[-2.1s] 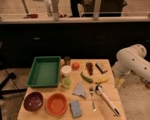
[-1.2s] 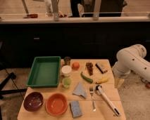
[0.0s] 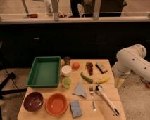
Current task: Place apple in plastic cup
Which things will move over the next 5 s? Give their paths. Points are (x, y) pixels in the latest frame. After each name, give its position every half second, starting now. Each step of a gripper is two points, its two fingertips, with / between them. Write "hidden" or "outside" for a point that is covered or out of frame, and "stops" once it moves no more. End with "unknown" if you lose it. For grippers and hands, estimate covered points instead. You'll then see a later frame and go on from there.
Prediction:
robot's right gripper: (116, 88)/(112, 71) (116, 88)/(111, 70) (111, 84)/(99, 69) (106, 82)/(93, 69) (106, 81)/(92, 69) (101, 73)/(86, 65) (97, 71)/(82, 67) (97, 71)/(82, 67) (93, 69)/(78, 67) (89, 67)/(75, 66) (87, 67)/(73, 66)

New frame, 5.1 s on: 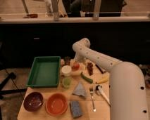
red apple: (76, 66) (76, 66) (76, 66) (76, 66) (76, 66) (76, 66) (76, 65) (77, 63) (78, 61) (77, 61) (76, 64)
robot's right gripper: (86, 67)/(72, 66) (83, 67)/(70, 67) (83, 67)/(70, 67) (83, 67)/(70, 66) (83, 67)/(70, 67) (82, 67)/(71, 67) (77, 67)/(74, 67) (76, 64)/(76, 64) (78, 62)/(77, 62) (77, 62)/(76, 62) (76, 64)/(75, 64)

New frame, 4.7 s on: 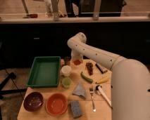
red apple: (77, 61) (76, 65) (71, 69) (64, 71) (63, 73) (63, 73) (64, 75) (65, 78) (66, 80) stops
robot's right gripper: (77, 63)/(76, 63) (76, 66)/(75, 66) (71, 70)/(70, 70) (64, 72)/(63, 72) (63, 74)/(62, 74) (63, 74)/(62, 74) (65, 77)/(64, 77) (65, 79)/(64, 79) (66, 81)/(65, 81) stops

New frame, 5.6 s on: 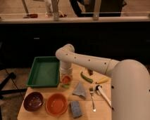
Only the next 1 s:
robot's right gripper: (70, 81)/(61, 82) (73, 80)/(58, 82) (73, 80)/(58, 82)

